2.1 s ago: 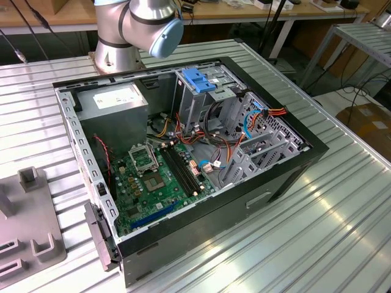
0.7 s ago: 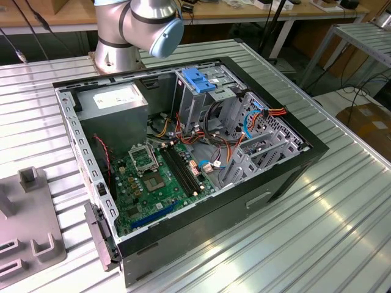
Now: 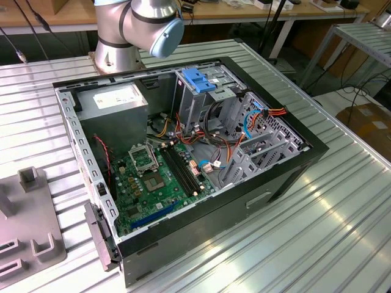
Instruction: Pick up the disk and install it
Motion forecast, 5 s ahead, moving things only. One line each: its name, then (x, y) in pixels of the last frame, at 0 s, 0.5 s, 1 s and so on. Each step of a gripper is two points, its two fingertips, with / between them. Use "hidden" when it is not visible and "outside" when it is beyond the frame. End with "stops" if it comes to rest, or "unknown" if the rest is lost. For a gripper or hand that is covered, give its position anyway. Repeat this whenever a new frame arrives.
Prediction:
hard disk in blue caddy: hidden hidden hidden hidden hidden hidden hidden (1, 93) (2, 86) (3, 79) (4, 72)

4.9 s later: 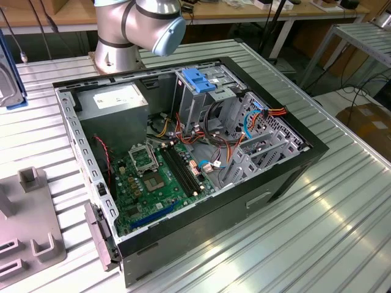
hard disk in blue caddy: (4, 73) (5, 67) (6, 62) (7, 59) (8, 56) (11, 54) (15, 53) (21, 52) (26, 51) (31, 51) (37, 50)

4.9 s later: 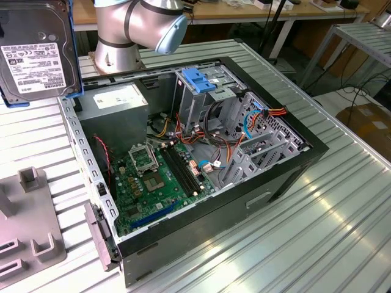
hard disk in blue caddy: (36, 50) (42, 49) (47, 49) (53, 48) (56, 49) (57, 49) (60, 50) (62, 50) (66, 50) (70, 50) (73, 51)
gripper: outside (2, 26)/(5, 38) (9, 26)/(12, 38) (17, 25)/(20, 37) (19, 25)/(23, 37) (22, 26)/(25, 38) (24, 27)/(28, 39) (28, 27)/(32, 39) (34, 27)/(38, 38) (38, 27)/(42, 38) (41, 29)/(45, 40)

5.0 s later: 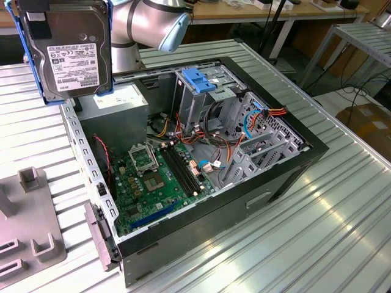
hard disk in blue caddy: (73, 51) (80, 51) (88, 51) (95, 51) (105, 50) (114, 49) (123, 49) (128, 49) (133, 50) (137, 50) (139, 52)
gripper: (41, 29)/(45, 40) (47, 30)/(51, 41) (58, 29)/(63, 40) (68, 29)/(74, 40) (78, 28)/(83, 39) (91, 27)/(97, 38) (101, 27)/(107, 37) (108, 26)/(114, 36) (111, 27)/(118, 37) (114, 30)/(121, 40) (116, 31)/(122, 41)

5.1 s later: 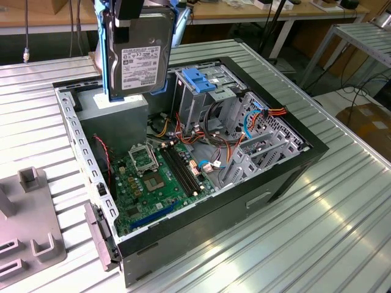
hard disk in blue caddy: (139, 52) (140, 52) (140, 53) (141, 54) (142, 55) (143, 57) (145, 58) (146, 60) (146, 61) stops
gripper: (116, 31)/(122, 42) (116, 32)/(123, 42) (116, 32)/(123, 42) (117, 33)/(124, 44) (118, 34)/(125, 45) (119, 36)/(126, 47) (120, 38)/(127, 48) (121, 39)/(128, 50) (123, 41)/(130, 52) (124, 42)/(131, 53) (125, 45)/(133, 56)

